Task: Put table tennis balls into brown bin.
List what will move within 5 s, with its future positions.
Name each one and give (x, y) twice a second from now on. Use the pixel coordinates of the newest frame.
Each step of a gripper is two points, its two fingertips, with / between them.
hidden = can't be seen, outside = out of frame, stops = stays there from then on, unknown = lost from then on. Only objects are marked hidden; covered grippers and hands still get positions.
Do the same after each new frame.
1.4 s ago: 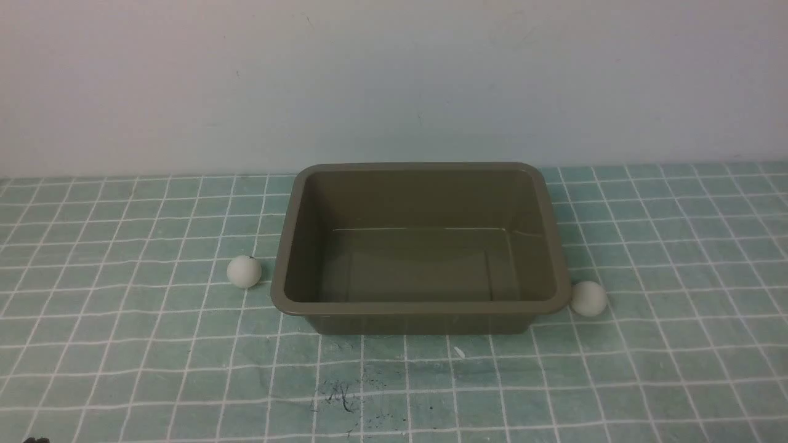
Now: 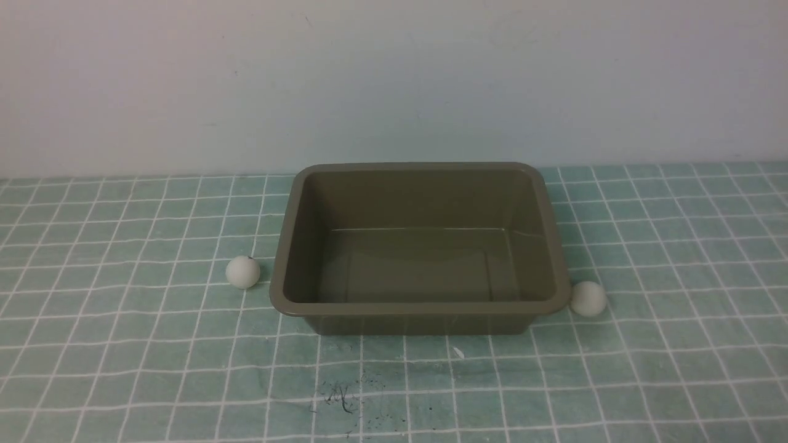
white table tennis ball: (244, 272) (244, 272) (244, 272) (244, 272) (244, 219) (290, 217) (373, 282) (412, 292) (443, 287) (446, 275) (447, 264)
white table tennis ball: (589, 299) (589, 299) (589, 299) (589, 299) (589, 299) (589, 299) (589, 299) (589, 233) (478, 249) (451, 245) (426, 246)
robot's left gripper: outside (23, 234)/(23, 234) (172, 278)/(172, 278) (215, 248)/(238, 250) (228, 266)/(254, 268) (311, 168)/(338, 176) (316, 195)/(359, 202) (129, 32)/(129, 32) (20, 209)/(20, 209) outside outside
robot's right gripper: outside outside outside outside outside (650, 279)/(696, 278) (570, 294)/(615, 290) (568, 236)/(598, 237) (470, 164)/(514, 159) outside outside

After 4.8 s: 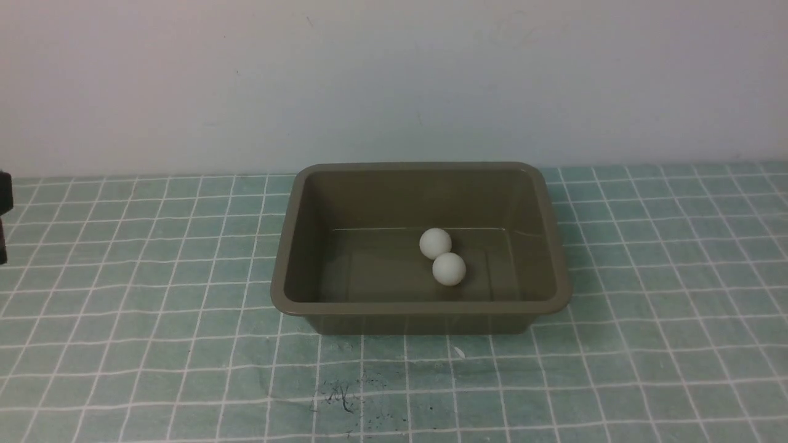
white table tennis ball: (448, 268) (446, 257) (439, 252) (432, 251) stops
white table tennis ball: (435, 244) (414, 249) (405, 263) (405, 280) (409, 288) (416, 284) stops

